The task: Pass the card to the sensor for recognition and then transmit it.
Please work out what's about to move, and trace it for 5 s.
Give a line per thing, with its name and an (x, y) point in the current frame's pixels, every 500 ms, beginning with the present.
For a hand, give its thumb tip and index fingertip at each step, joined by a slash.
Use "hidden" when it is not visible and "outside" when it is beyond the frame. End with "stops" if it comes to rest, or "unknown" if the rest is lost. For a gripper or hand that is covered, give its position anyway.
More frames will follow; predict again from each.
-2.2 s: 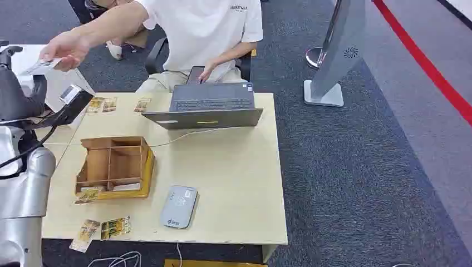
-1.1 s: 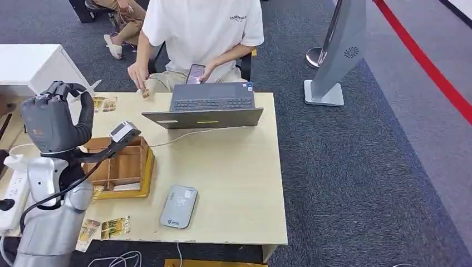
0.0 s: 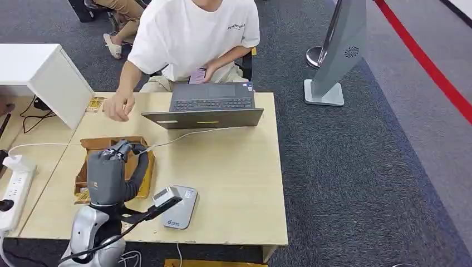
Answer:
white card: (144, 151) (171, 190) (172, 197) (165, 183) (150, 144) (136, 104) (143, 108) (149, 105) stops
robot hand: (143, 153)/(142, 148) (169, 191)/(169, 185) (172, 198)/(172, 193) (165, 181)/(163, 170) (144, 133)/(136, 109) (122, 85)/(109, 48) (137, 111)/(108, 58) (154, 190)/(129, 151) (146, 219)/(132, 180) (129, 227)/(122, 188) (120, 221)/(113, 184)
human hand on the left: (127, 113)/(125, 120) (146, 96)/(141, 99) (150, 99)/(145, 102) (150, 99)/(146, 102) (138, 95)/(137, 99) (126, 91)/(129, 96) (138, 102)/(136, 107) stops

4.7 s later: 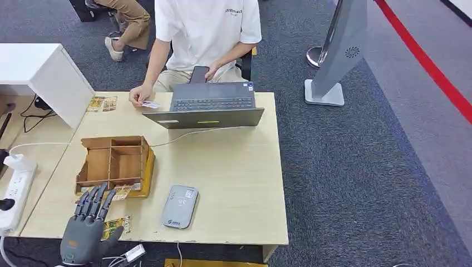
robot hand: (122, 227)/(115, 190) (119, 217)/(111, 180) (123, 206)/(114, 170) (123, 198)/(121, 185) (127, 194)/(122, 178) (136, 180)/(119, 144) (141, 179)/(126, 137) (145, 196)/(138, 152) (128, 204)/(121, 163) (110, 209)/(100, 170) (110, 212)/(100, 173)
human hand on the left: (141, 101)/(138, 105) (140, 102)/(137, 105) (141, 102)/(138, 105) (137, 102)/(134, 105) (137, 100)/(135, 104) (134, 100)/(135, 105) (133, 112)/(128, 121) (127, 133)/(111, 140) (133, 133)/(115, 139) stops

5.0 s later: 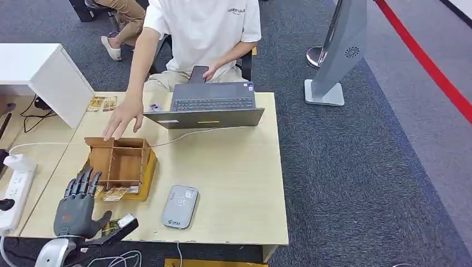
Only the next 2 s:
yellow printed card: (115, 194) (115, 194) (115, 193) (117, 188) (132, 174)
robot hand: (110, 212)/(100, 173) (116, 207)/(107, 171) (115, 200)/(110, 177) (114, 191)/(114, 185) (131, 177)/(130, 170)

